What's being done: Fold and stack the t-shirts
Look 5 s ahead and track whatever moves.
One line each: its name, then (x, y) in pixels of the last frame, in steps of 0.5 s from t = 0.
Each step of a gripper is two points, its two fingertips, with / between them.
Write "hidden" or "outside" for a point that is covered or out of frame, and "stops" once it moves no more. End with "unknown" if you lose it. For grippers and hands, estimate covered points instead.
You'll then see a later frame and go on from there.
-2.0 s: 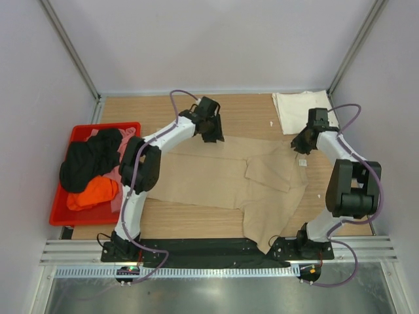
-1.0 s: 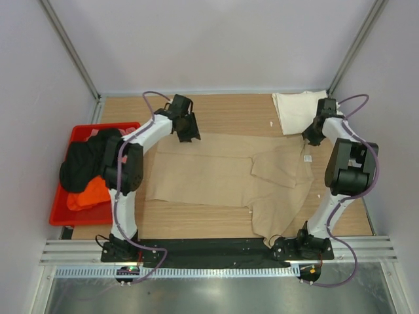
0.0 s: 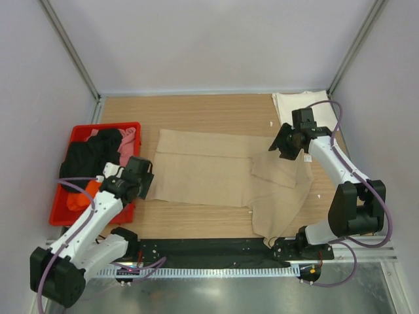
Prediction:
beige t-shirt: (238, 177) (238, 177) (238, 177) (238, 177) (233, 175) (224, 171) stops
robot's left gripper: (146, 188)/(150, 178) (151, 195)/(154, 187) (153, 195)/(155, 187) (144, 183)/(147, 174) (138, 172)/(142, 163) (138, 173)/(144, 164) (148, 177)/(154, 169) (155, 181)/(162, 173) (151, 182)/(159, 175) (148, 184)/(156, 176) (148, 183)/(155, 175)
robot's right gripper: (270, 150)/(280, 156) (269, 153)/(278, 159) (264, 160)/(274, 166) (247, 145)/(256, 150) (224, 142)/(234, 145) (218, 137)/(228, 139) (241, 151)/(251, 154) (264, 181)/(273, 184) (278, 181)/(287, 185) (281, 182)/(291, 189) (283, 215)/(290, 222)

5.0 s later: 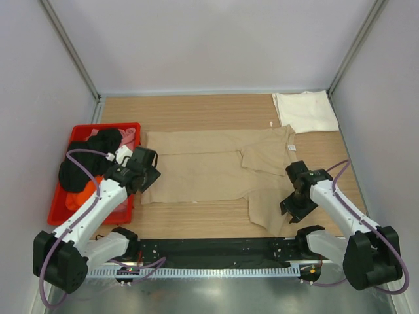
beige t-shirt: (227, 170) (227, 170) (227, 169) (227, 169) (227, 169) (227, 169) (227, 168) (226, 166) (224, 160) (222, 156) (222, 155)
robot's left gripper: (147, 183)/(155, 175) (147, 183)/(155, 175) (146, 182)/(153, 174) (151, 193)/(154, 185) (150, 199)/(151, 191) (152, 205)/(154, 195) (153, 201)/(153, 200) (154, 186)/(154, 186) (152, 177)/(152, 177) (152, 168)/(152, 168) (153, 164)/(153, 164)
robot's right gripper: (283, 215)/(290, 222) (280, 222)/(285, 227) (285, 213)/(285, 213) (284, 203)/(284, 203) (280, 199)/(280, 199) (279, 198)/(279, 198) (283, 196)/(283, 196) (290, 183)/(290, 183) (292, 169)/(292, 169) (292, 156)/(292, 156) (291, 148)/(291, 148)

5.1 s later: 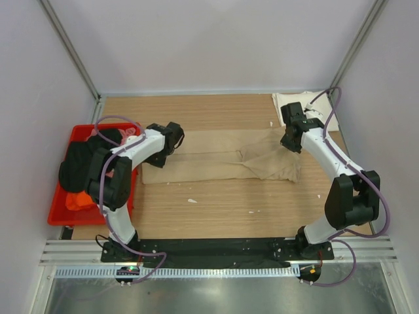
robot's left gripper: (153, 164)/(153, 164) (155, 161)/(155, 161) (154, 159)/(154, 159) (154, 159)/(157, 154) (149, 160)/(152, 154) (150, 166)/(154, 160) (151, 160)/(154, 154) (148, 152)/(154, 144) (180, 150)/(189, 146) (192, 155)/(200, 153) (190, 154)/(199, 153)
robot's right gripper: (291, 148)/(291, 148) (292, 147)/(292, 147) (292, 146)/(292, 146) (288, 149)/(288, 149) (287, 145)/(287, 145) (286, 145)/(286, 145) (285, 144)/(285, 144) (277, 138)/(284, 141) (269, 163)/(274, 170) (265, 164)/(270, 171) (265, 165)/(267, 168)

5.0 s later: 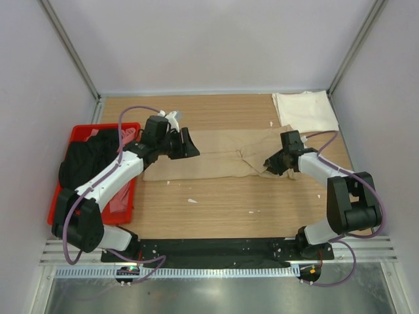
robot's left gripper: (190, 154)/(199, 153) (189, 153)/(198, 152) (186, 154)/(196, 153) (184, 157)/(194, 155) (181, 158)/(191, 157) (180, 159)/(190, 157) (179, 159)/(190, 157) (179, 158)/(190, 157) (179, 160)/(190, 158) (179, 160)/(190, 158) (179, 166)/(190, 164)
robot's right gripper: (265, 165)/(267, 168) (263, 155)/(263, 155) (257, 139)/(257, 139) (251, 139)/(251, 139) (249, 136)/(254, 139) (247, 136)/(253, 139) (240, 126)/(245, 129) (252, 137)/(257, 139) (240, 140)/(244, 142) (234, 139)/(238, 140) (265, 148)/(268, 150)

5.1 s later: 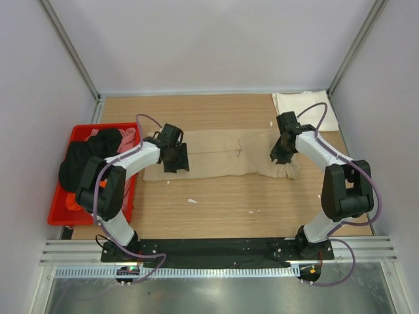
beige t-shirt: (222, 153) (222, 157) (223, 160) (223, 160) (223, 160) (225, 163) (230, 168) (232, 171) stops
robot's left gripper: (178, 171)/(188, 169) (171, 172)/(182, 170) (172, 178)/(184, 177) (173, 171)/(186, 169) (178, 172)/(190, 170) (173, 182)/(184, 179) (179, 195)/(190, 192) (175, 157)/(188, 153) (162, 159)/(173, 155) (159, 157)/(171, 154) (166, 141)/(179, 137)
robot's right gripper: (273, 161)/(276, 163) (292, 175)/(295, 177) (303, 182)/(306, 184) (296, 162)/(299, 164) (289, 168)/(291, 169) (294, 174)/(295, 175) (305, 181)/(307, 183) (301, 148)/(302, 149) (299, 146)/(299, 146) (298, 144)/(300, 146) (298, 136)/(303, 141)

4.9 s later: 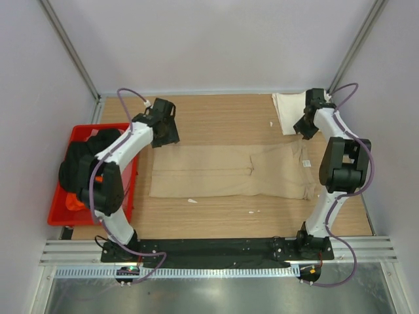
beige t-shirt: (232, 171) (232, 171) (232, 171) (230, 170) (226, 165) (216, 157) (206, 149) (207, 149) stops
robot's left gripper: (162, 145)/(175, 142) (173, 162)/(184, 158) (170, 178)/(179, 176) (153, 188)/(163, 185) (142, 182)/(153, 177) (148, 168)/(160, 163) (158, 167)/(170, 164) (175, 188)/(185, 186) (168, 194)/(178, 192) (162, 197)/(173, 195) (160, 198)/(171, 196)
robot's right gripper: (299, 134)/(304, 138) (292, 156)/(297, 163) (286, 160)/(291, 166) (280, 160)/(286, 165) (271, 146)/(278, 151) (248, 121)/(254, 125) (234, 111)/(241, 114) (248, 105)/(255, 108) (279, 120)/(283, 123) (272, 126)/(276, 128) (277, 126)/(277, 126)

